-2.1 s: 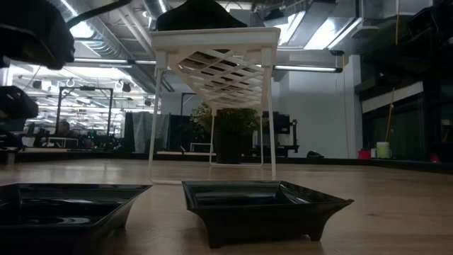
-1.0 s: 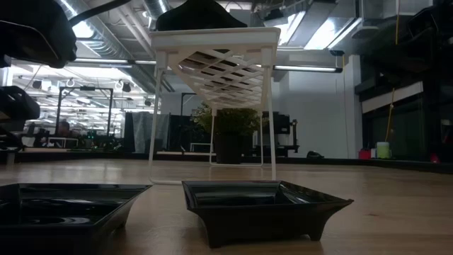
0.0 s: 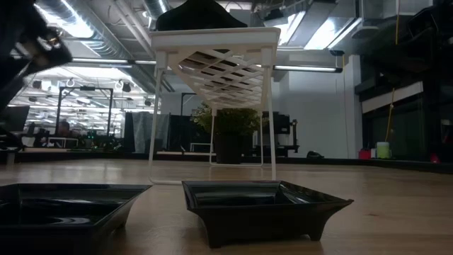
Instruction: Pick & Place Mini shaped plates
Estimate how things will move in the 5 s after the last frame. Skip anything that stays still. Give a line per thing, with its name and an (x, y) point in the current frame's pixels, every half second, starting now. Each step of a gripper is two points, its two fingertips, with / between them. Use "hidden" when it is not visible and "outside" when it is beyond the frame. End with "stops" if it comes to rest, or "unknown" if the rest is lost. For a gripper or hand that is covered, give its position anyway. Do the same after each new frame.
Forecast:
black square mini plate: hidden (48, 25) hidden hidden (161, 20) (124, 105) (98, 163) stops
robot's left gripper: outside (65, 1)/(65, 1) outside outside outside outside (139, 50)/(139, 50) (100, 91)/(101, 89) (89, 127)/(87, 129) (78, 153)/(75, 155) (84, 146)/(81, 148)

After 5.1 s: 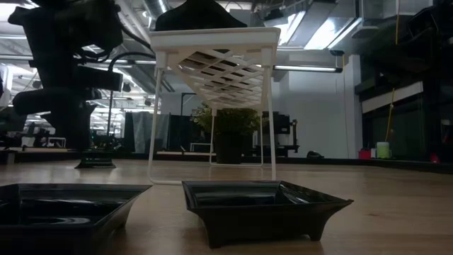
black square mini plate: (96, 163) (96, 163) (96, 163) (97, 163) (97, 163) (97, 155) (94, 144) (82, 117) (86, 57) hidden hidden
robot's left gripper: (85, 146)/(82, 148) (83, 150)/(81, 152) (82, 156)/(79, 159) (84, 155)/(81, 158) (85, 157)/(82, 160) (84, 157)/(84, 157) (86, 137)/(86, 137) (62, 105)/(62, 104) (65, 16)/(65, 16) outside outside

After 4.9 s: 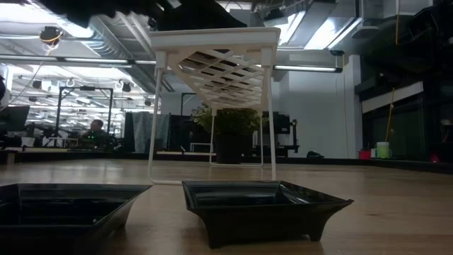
black square mini plate: hidden hidden (197, 59) (196, 63) (196, 66) (196, 67) (197, 67) (199, 66) (201, 65) (205, 65) (208, 65)
robot's left gripper: outside (199, 7)/(199, 7) (212, 33)/(212, 33) (213, 38)/(213, 38) (204, 35)/(204, 35) (201, 35)/(200, 31) (197, 38)/(193, 26) (184, 18)/(180, 13) (182, 54)/(182, 54) (182, 55)/(182, 55) (188, 65)/(188, 65)

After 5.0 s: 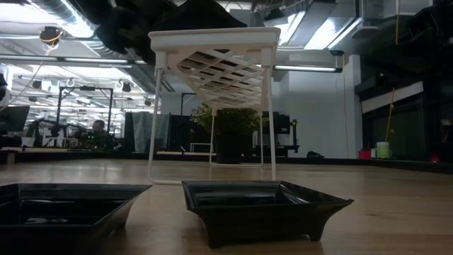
robot's left gripper: (188, 65)/(188, 65) (198, 53)/(198, 53) (192, 59)/(192, 59) (186, 33)/(186, 33) outside outside outside outside (32, 100)/(19, 96) (69, 124)/(24, 102) (67, 155)/(23, 141)

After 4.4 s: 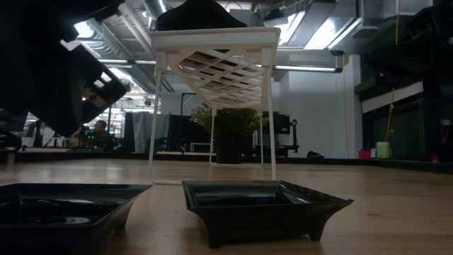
black square mini plate: (60, 217) (60, 217) (60, 217) (60, 217) (52, 217) (46, 217) hidden hidden hidden hidden (207, 18)
robot's left gripper: (66, 129)/(24, 111) (68, 150)/(24, 134) (75, 166)/(37, 154) (67, 190)/(25, 178) (47, 191)/(38, 188) (45, 181)/(45, 181) (16, 43)/(16, 43) outside outside outside (204, 11)/(204, 10)

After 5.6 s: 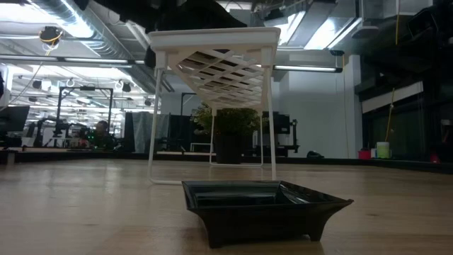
robot's left gripper: (210, 43)/(210, 43) (204, 58)/(204, 58) (203, 59)/(205, 55) (197, 22)/(198, 16) outside (165, 6)/(161, 2) (159, 4)/outside outside outside (213, 81)/(155, 106) (204, 151)/(134, 179)

